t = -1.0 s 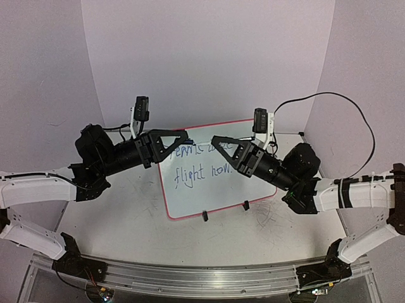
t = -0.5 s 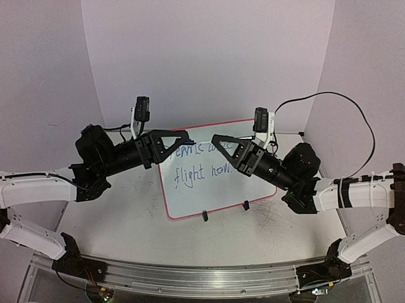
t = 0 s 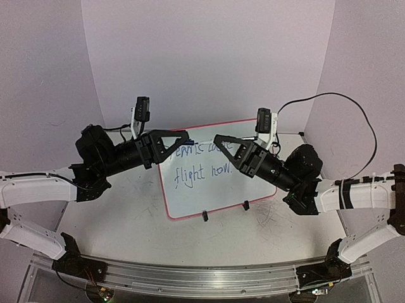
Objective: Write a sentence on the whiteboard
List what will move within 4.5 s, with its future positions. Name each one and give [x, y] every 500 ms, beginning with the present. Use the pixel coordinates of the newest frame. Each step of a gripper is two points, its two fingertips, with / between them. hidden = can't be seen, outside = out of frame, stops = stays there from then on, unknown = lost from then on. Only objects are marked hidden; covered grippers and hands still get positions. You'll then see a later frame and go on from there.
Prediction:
white marker pen: [227, 141] [225, 133] [223, 125] [219, 120] [215, 120] [249, 154] [284, 188] [292, 195] [290, 193] [289, 192]
blue marker cap: [187, 143] [189, 134] [191, 125] [188, 121] [185, 124] [229, 162] [274, 200] [286, 208] [288, 205] [289, 203]
robot's left gripper: [187, 134]/[187, 135] [189, 136]/[189, 137] [192, 121]/[193, 122] [183, 110]/[184, 111] [185, 120]/[186, 121] [166, 135]/[181, 142] [165, 139]/[184, 145] [154, 129]/[171, 134] [142, 107]/[163, 112] [118, 64]/[142, 64]
robot's right gripper: [216, 139]/[216, 138] [211, 140]/[211, 140] [203, 126]/[202, 127] [191, 112]/[190, 112] [195, 122]/[194, 122] [267, 155]/[268, 156] [288, 206]/[290, 207] [288, 194]/[290, 194] [288, 178]/[302, 181] [340, 86]/[363, 98]

